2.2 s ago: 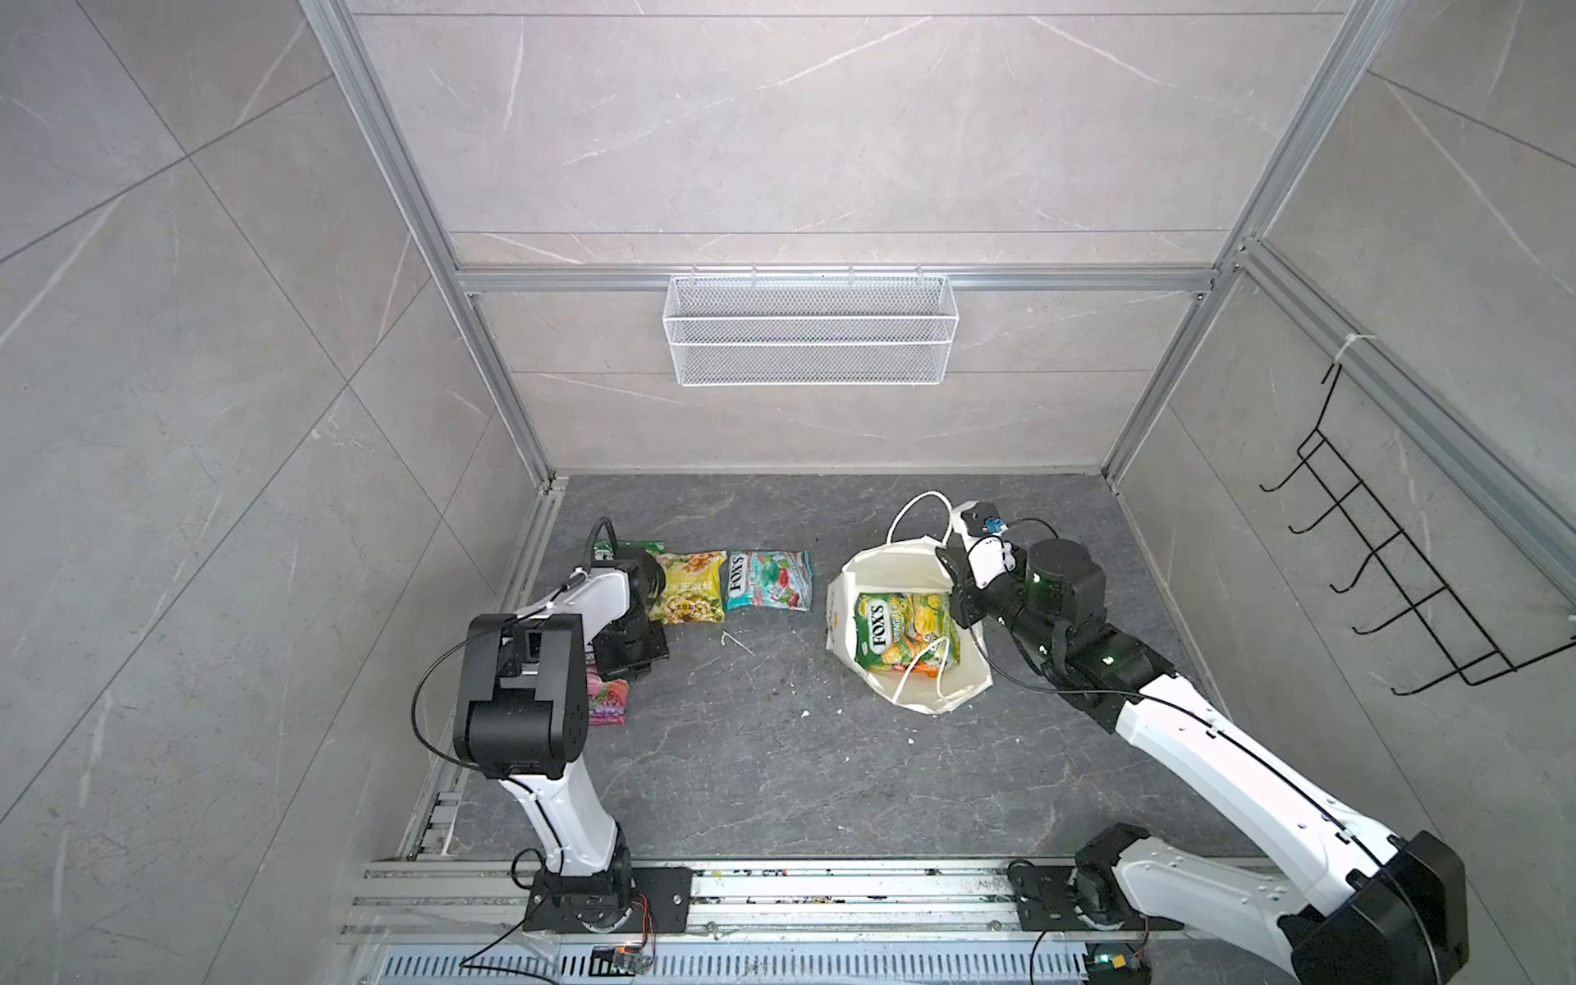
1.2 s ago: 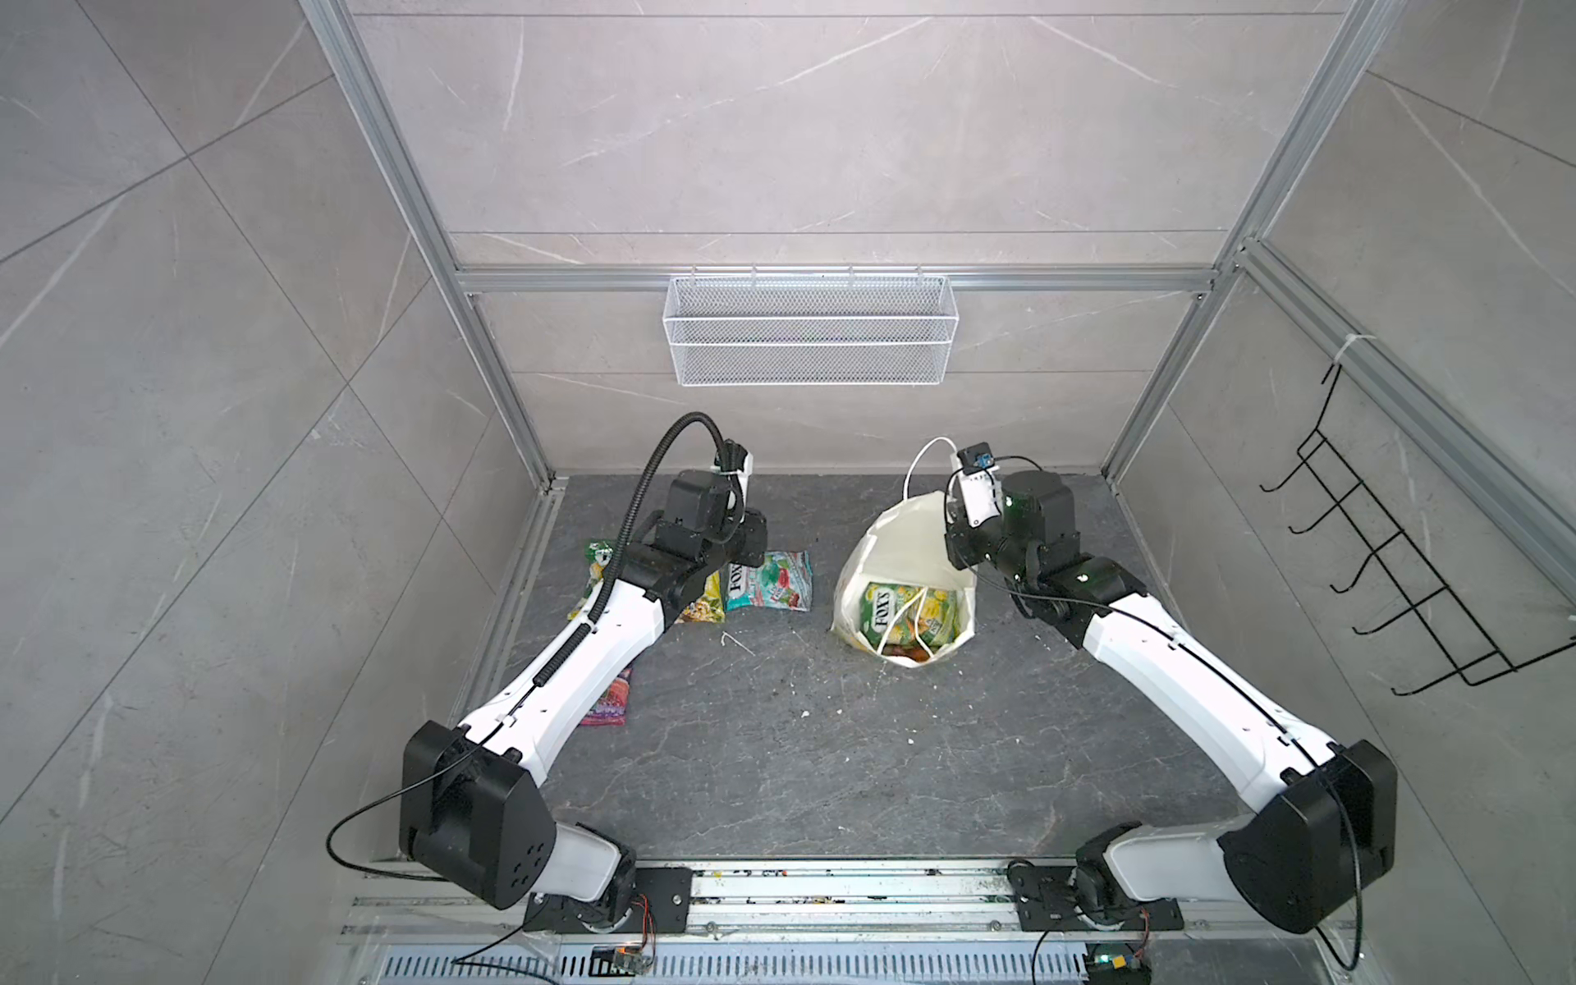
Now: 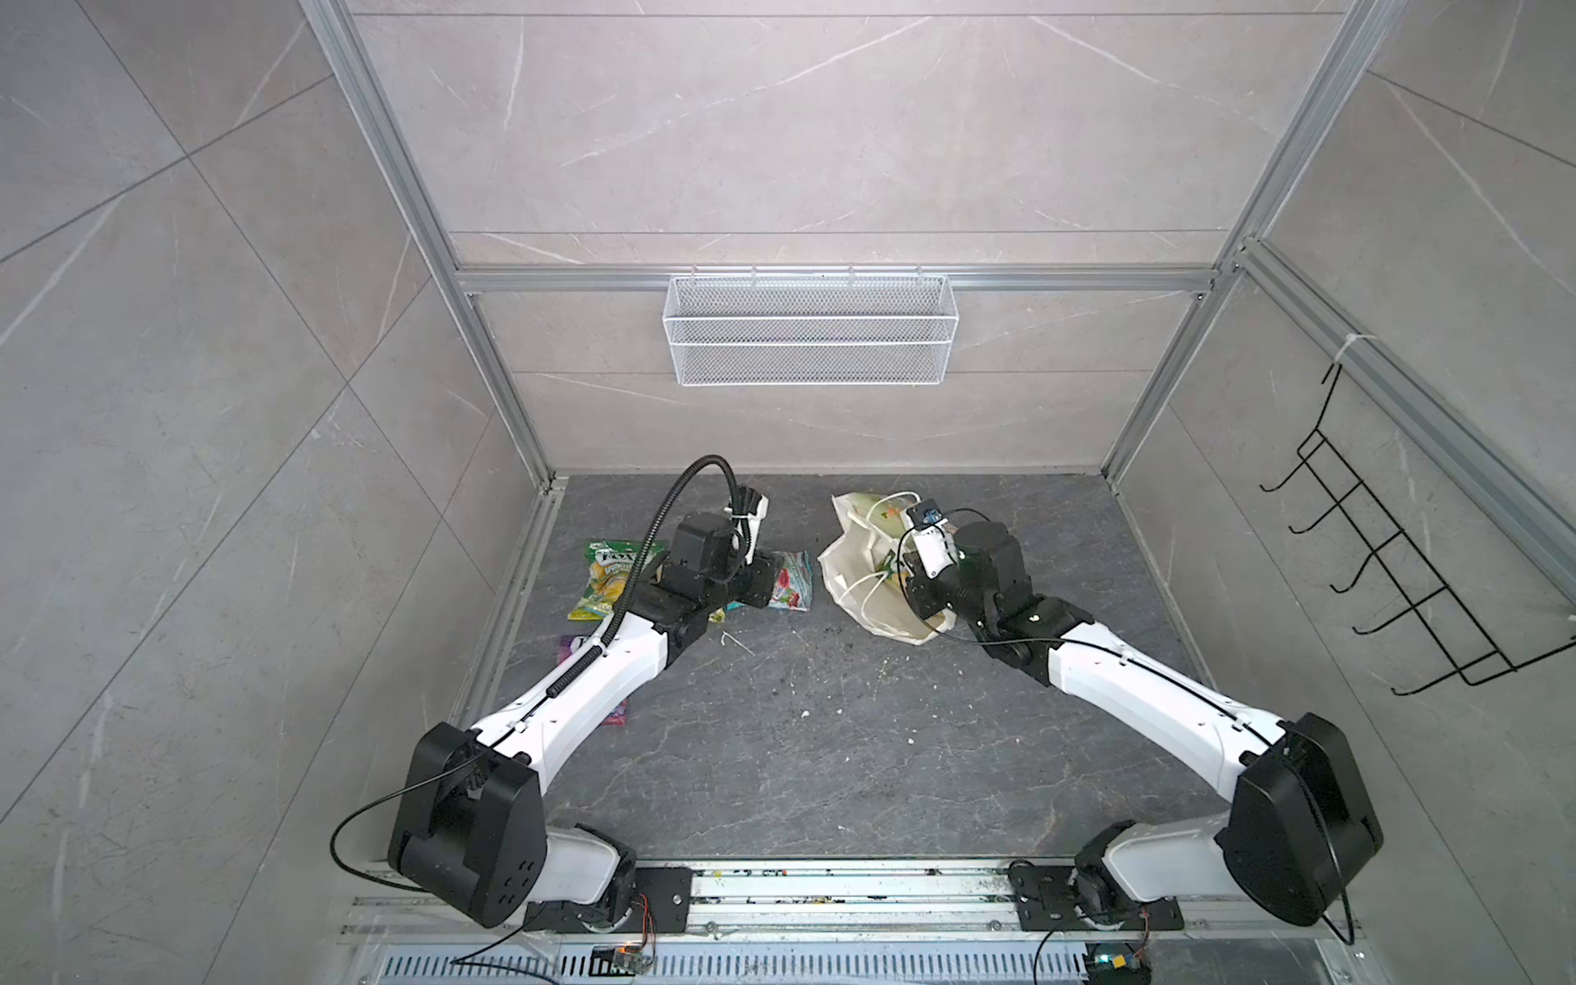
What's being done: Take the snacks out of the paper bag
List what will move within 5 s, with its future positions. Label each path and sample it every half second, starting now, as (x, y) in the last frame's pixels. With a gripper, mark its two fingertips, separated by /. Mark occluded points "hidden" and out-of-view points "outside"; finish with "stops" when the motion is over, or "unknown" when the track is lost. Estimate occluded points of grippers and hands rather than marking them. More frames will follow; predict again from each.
paper bag with white handles: (886, 566) (896, 583) (903, 593) (908, 593) (906, 593) (894, 591) stops
robot's left gripper: (758, 554)/(784, 562) (818, 546)/(841, 565) (864, 563)/(881, 582) (855, 558)/(868, 572) (886, 553)/(893, 561) (878, 573)/(884, 579) (862, 589)/(870, 594) (855, 564)/(868, 573) (880, 545)/(885, 549) (891, 575)/(892, 576) (893, 579)/(894, 579)

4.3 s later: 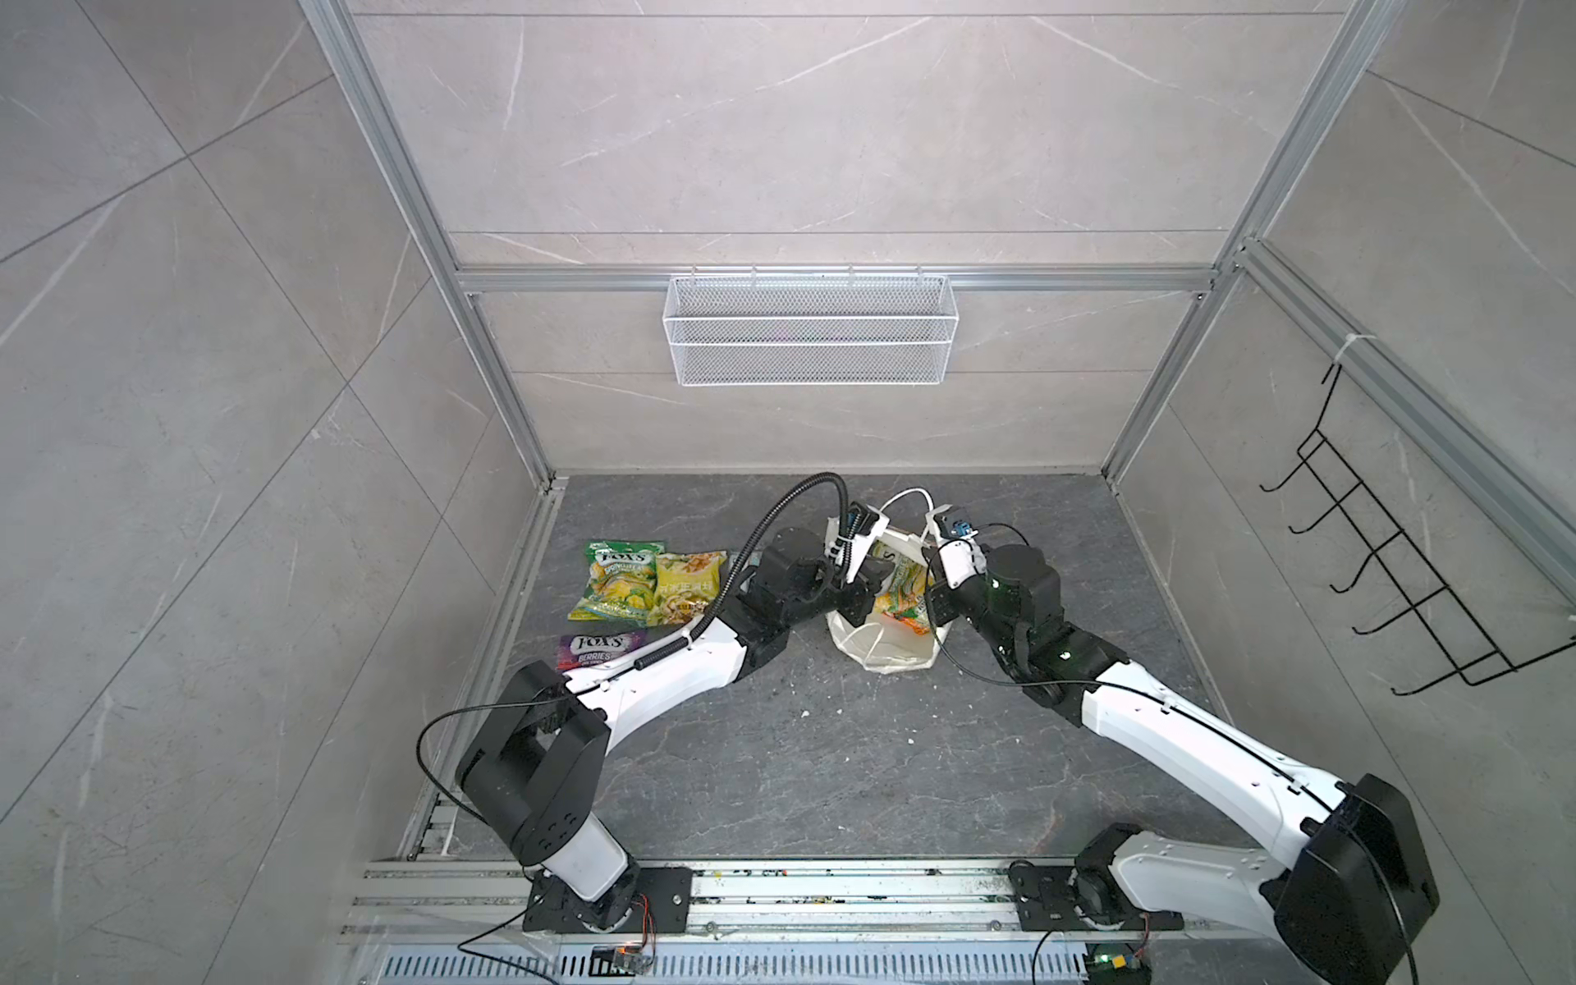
paper bag with white handles: (886, 596) (891, 592) (895, 589) (899, 586) (899, 586) (894, 586) (891, 582) (895, 581) (902, 575) stops
robot's left gripper: (892, 566)/(893, 566) (892, 580)/(893, 581) (886, 587)/(888, 588) (911, 584)/(915, 587) (921, 613)/(922, 614) (896, 598)/(904, 605) (882, 566)/(910, 584) (873, 568)/(919, 595) (897, 573)/(928, 590) (909, 583)/(910, 584) (902, 581)/(903, 581)

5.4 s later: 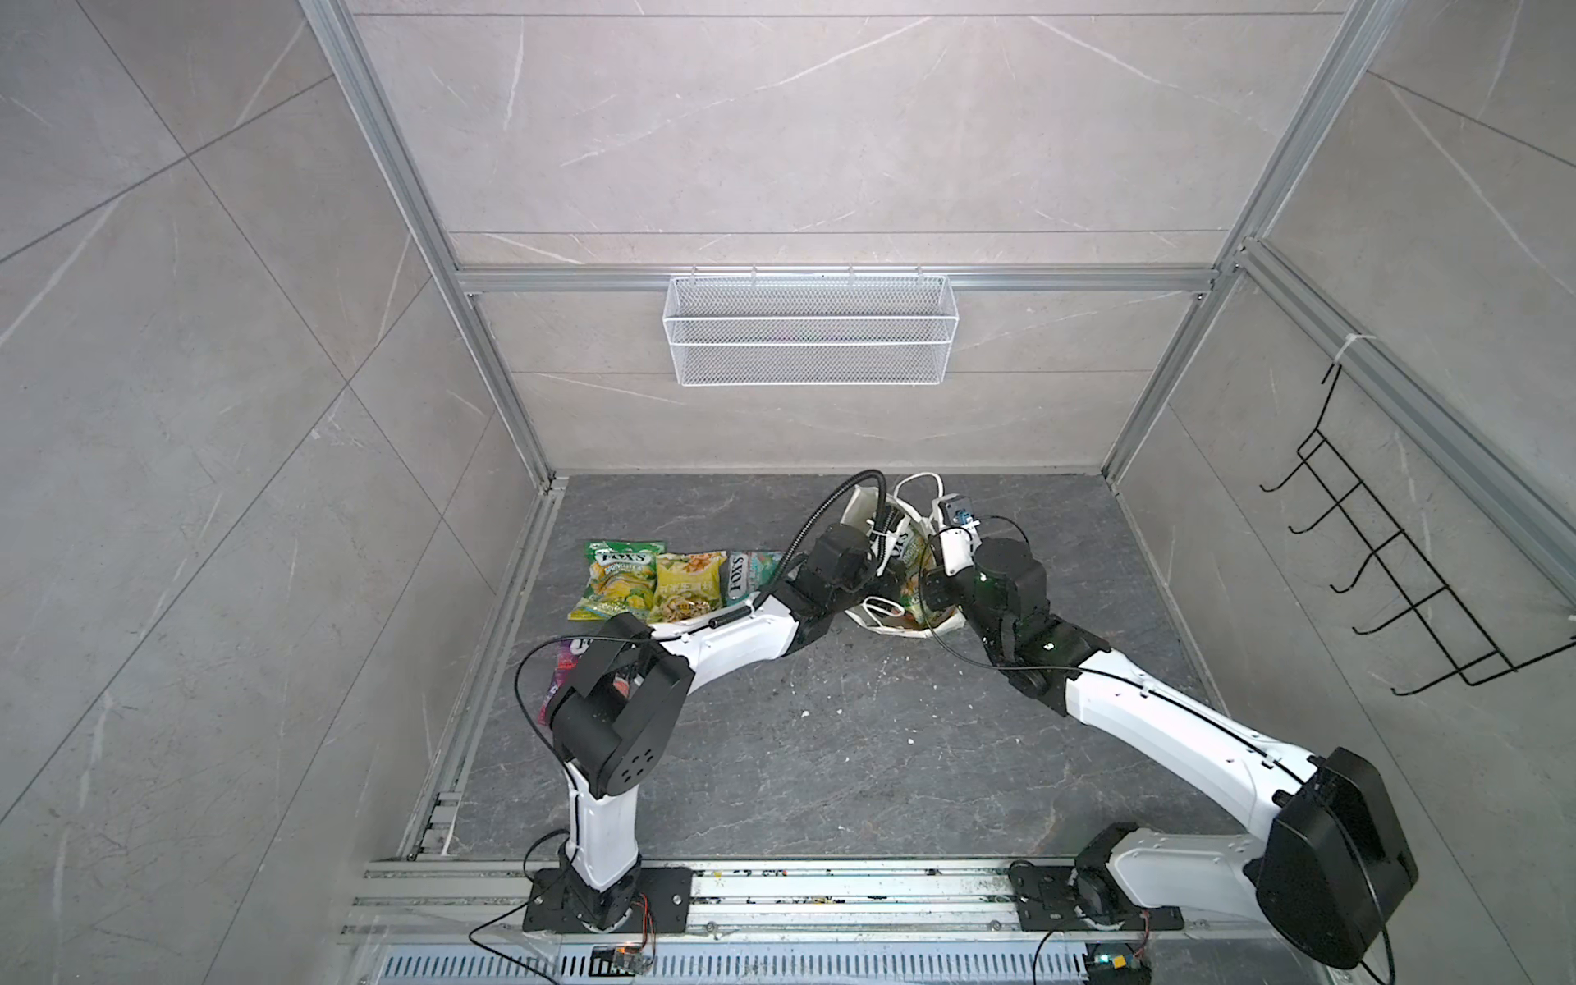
green and yellow Fox's candy packet: (906, 571) (899, 554) (875, 539) (827, 525) (746, 616) (702, 668) (701, 673) stops
robot's left gripper: (901, 565)/(902, 565) (892, 553)/(893, 553) (875, 524)/(876, 525) (802, 516)/(803, 517) (714, 638)/(715, 638) (694, 650)/(696, 649) (696, 619)/(720, 617) (712, 659)/(736, 654) (688, 665)/(711, 657) (716, 631)/(761, 629) (710, 666)/(749, 668)

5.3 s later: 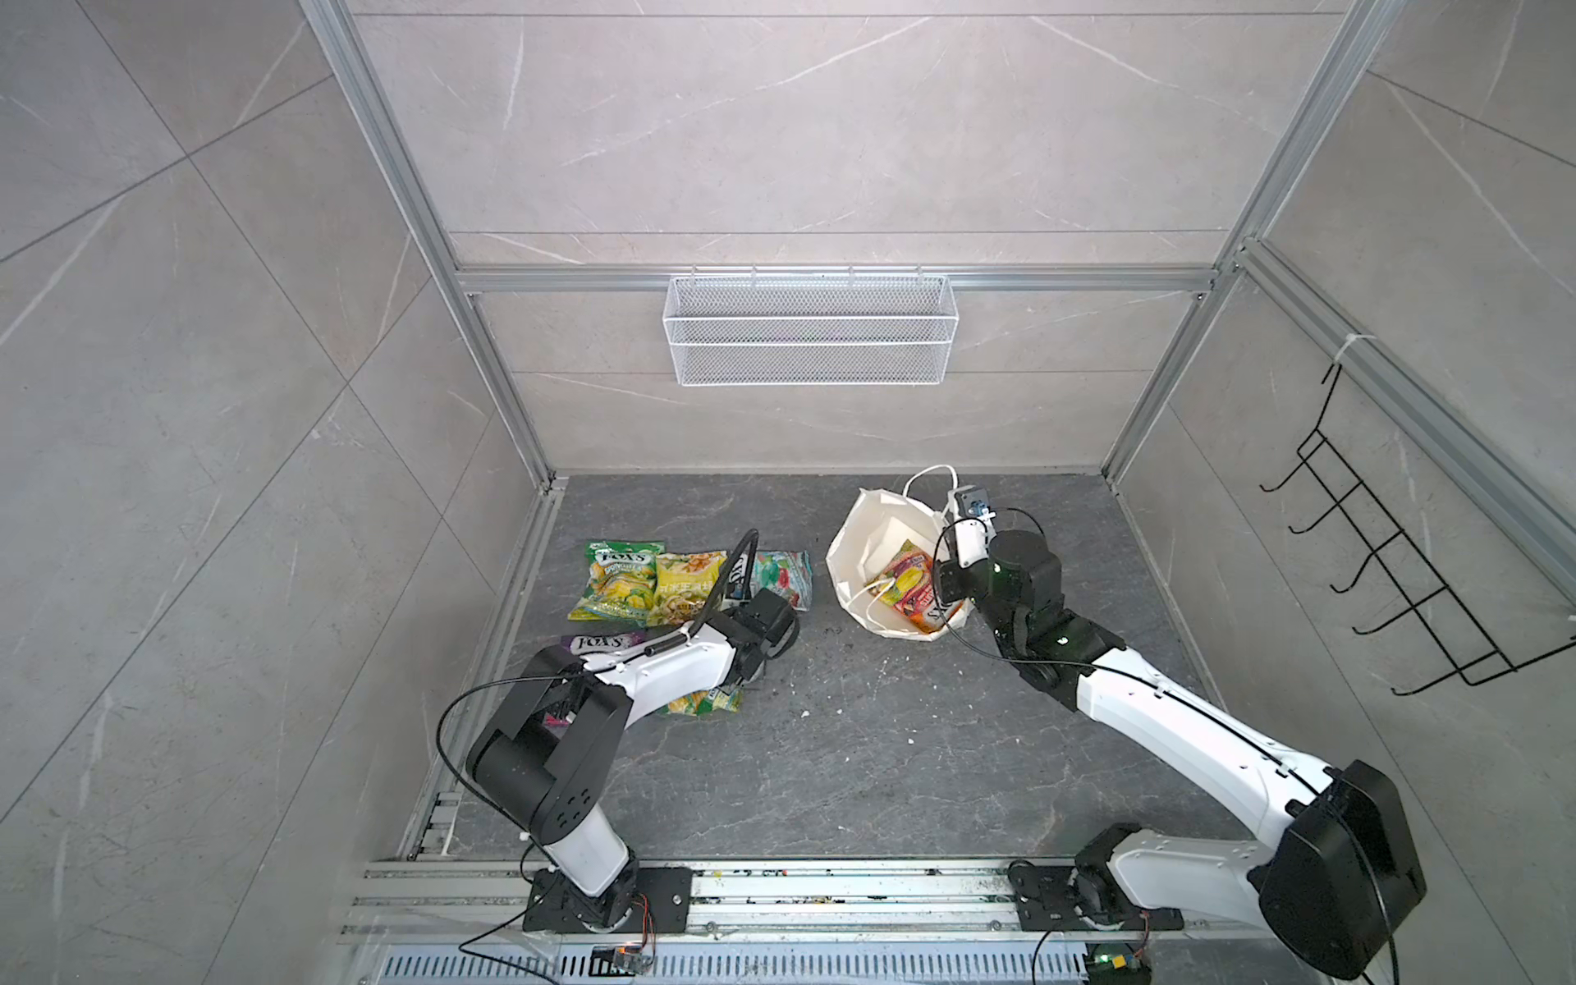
paper bag with white handles: (896, 564) (896, 564) (893, 575) (891, 586) (899, 603) (902, 600) (902, 597) (894, 589) (894, 586) stops
robot's left gripper: (703, 664)/(737, 666) (695, 663)/(729, 666) (686, 666)/(720, 669) (711, 584)/(748, 589) (784, 583)/(814, 600) (842, 592)/(866, 615) (878, 604)/(898, 620) (884, 587)/(907, 601) (890, 593)/(914, 606) (899, 591)/(935, 613) (920, 598)/(954, 618)
robot's right gripper: (946, 531)/(947, 530) (946, 530)/(947, 530) (948, 529)/(950, 529) (929, 548)/(930, 548) (910, 603)/(911, 602) (916, 586)/(917, 585) (919, 580)/(921, 580) (924, 576)/(926, 576) (925, 569)/(926, 568) stops

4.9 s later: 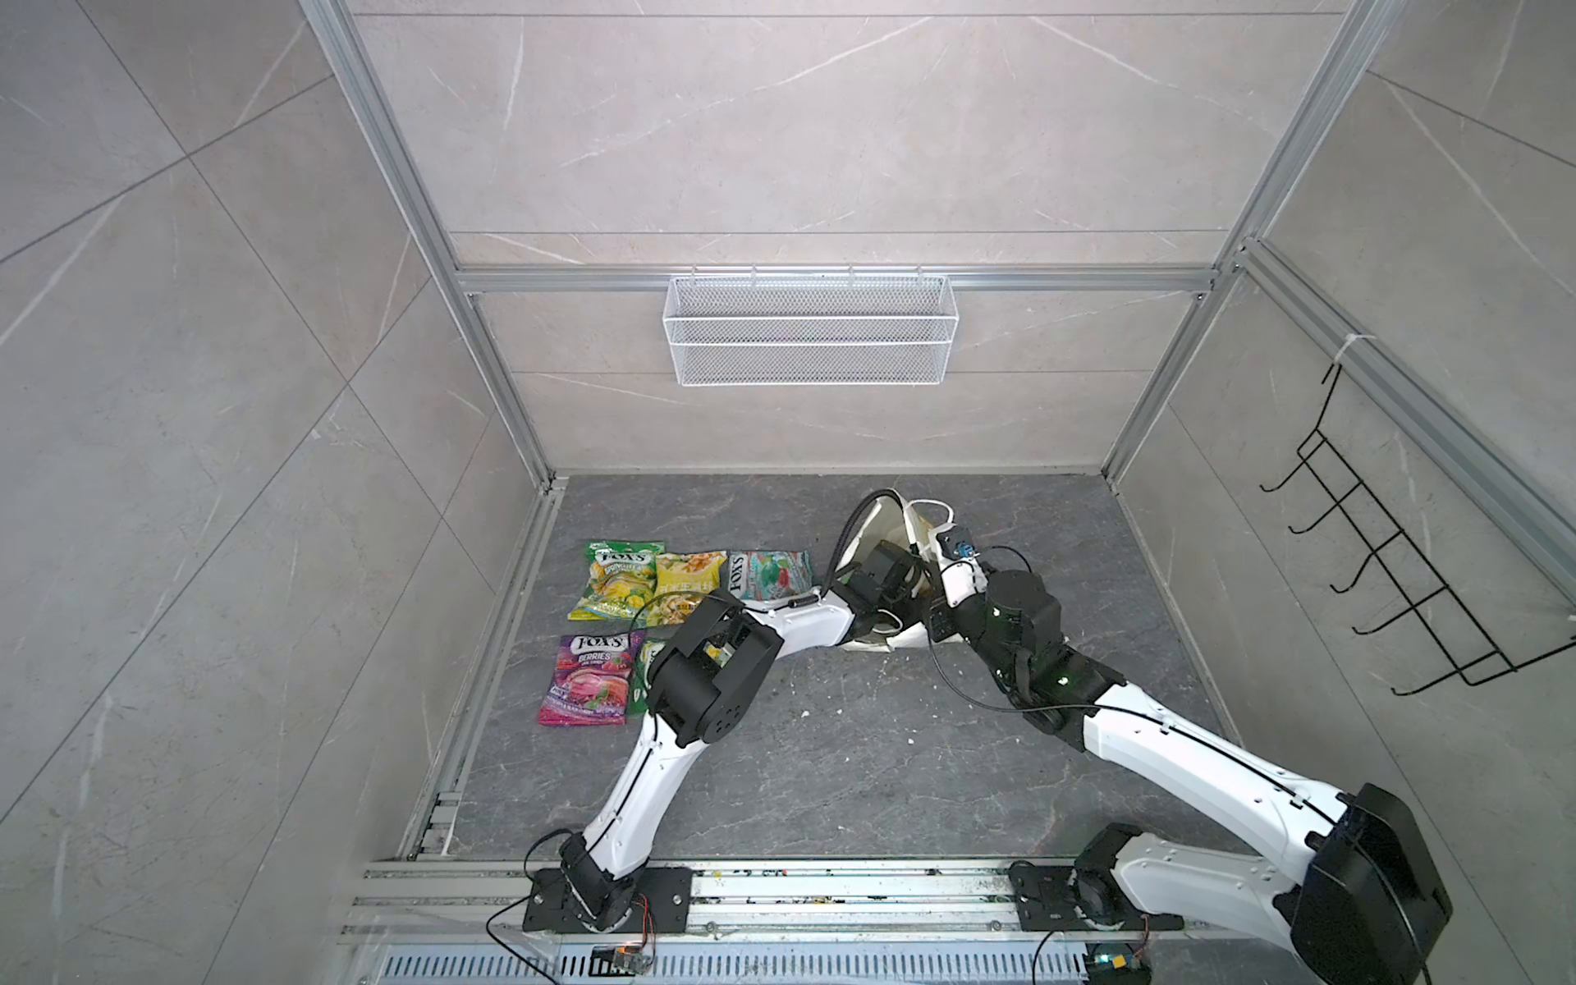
robot's left gripper: (912, 597)/(949, 618) (935, 610)/(942, 614) (931, 613)/(932, 613) (917, 592)/(918, 593) (905, 584)/(933, 600) (903, 592)/(944, 617) (908, 595)/(954, 617) (937, 599)/(971, 614) (969, 618)/(976, 619) (960, 600)/(961, 600) (944, 575)/(945, 575)

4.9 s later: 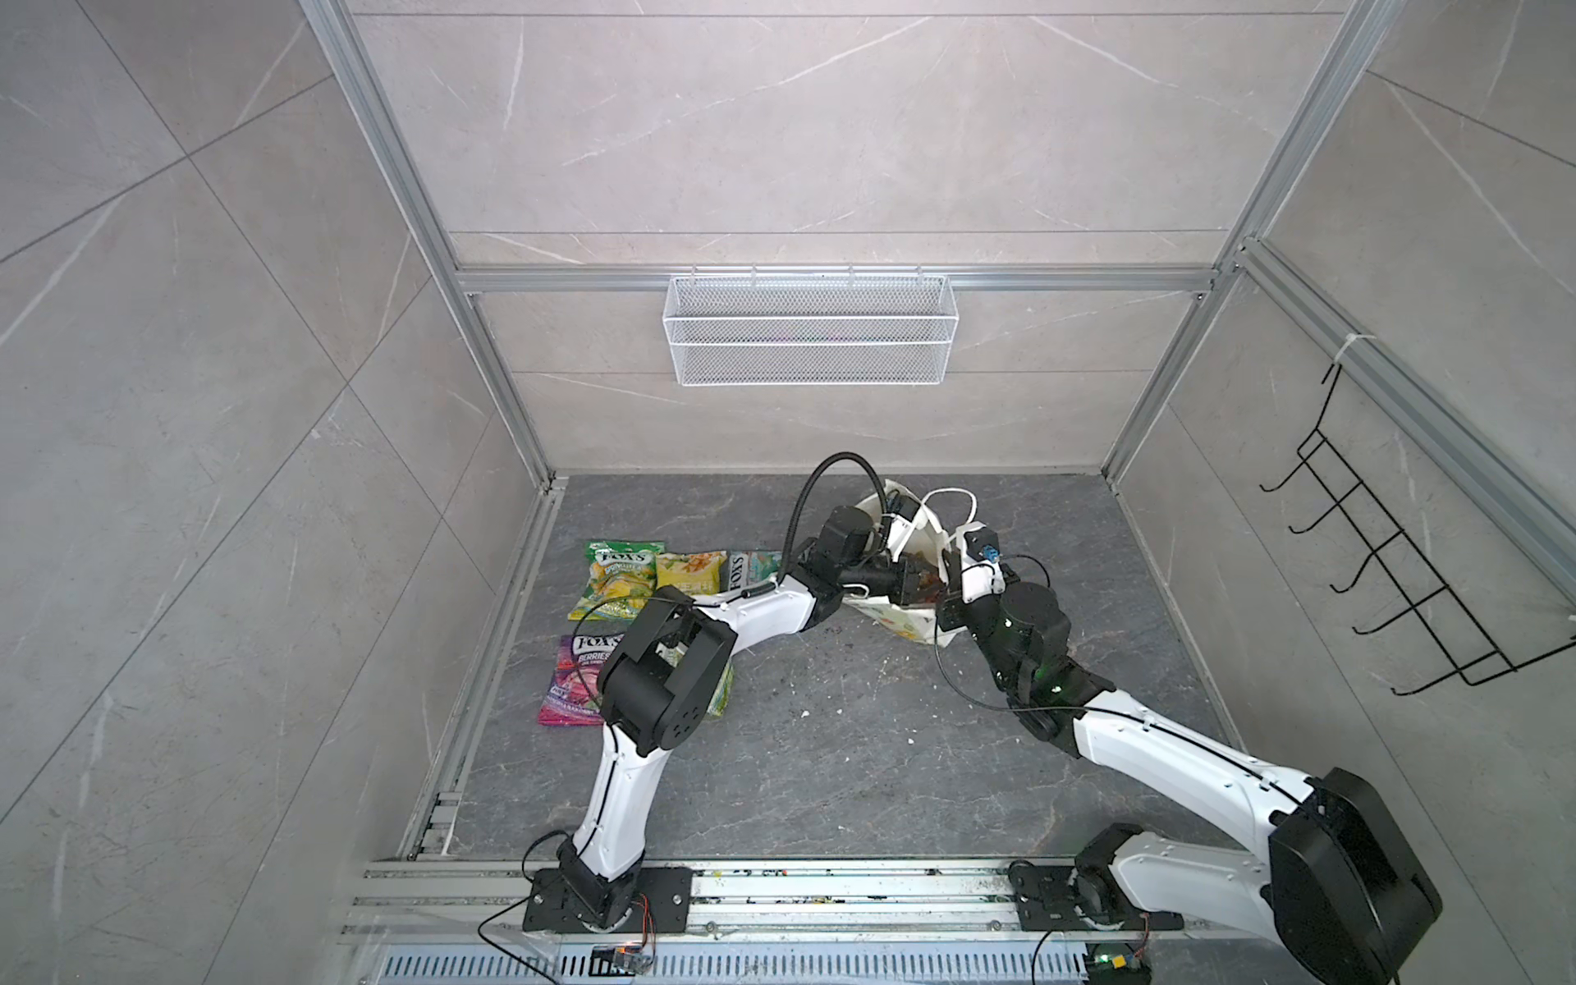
paper bag with white handles: (906, 566) (900, 577) (905, 561) (900, 560) (896, 604) (888, 636) (884, 643) (889, 633) (886, 625) (906, 564) (899, 559)
orange Fox's candy packet: (918, 586) (912, 590) (905, 587) (898, 584) (901, 623) (890, 659) (879, 670) (886, 660) (891, 655) (899, 579) (906, 589)
robot's left gripper: (949, 578)/(950, 579) (939, 566)/(939, 566) (907, 532)/(931, 547) (871, 490)/(900, 513) (795, 479)/(834, 518) (848, 538)/(879, 597) (859, 530)/(878, 576) (875, 565)/(876, 567) (883, 551)/(883, 552) (891, 502)/(892, 503) (901, 498)/(902, 498)
robot's right gripper: (946, 553)/(947, 553) (952, 549)/(954, 549) (960, 538)/(962, 537) (955, 529)/(956, 528) (938, 530)/(939, 529) (912, 575)/(913, 574) (910, 571)/(910, 569) (910, 557)/(922, 537) (991, 512)/(1021, 501) (1012, 678)/(1020, 680) (941, 649)/(946, 651)

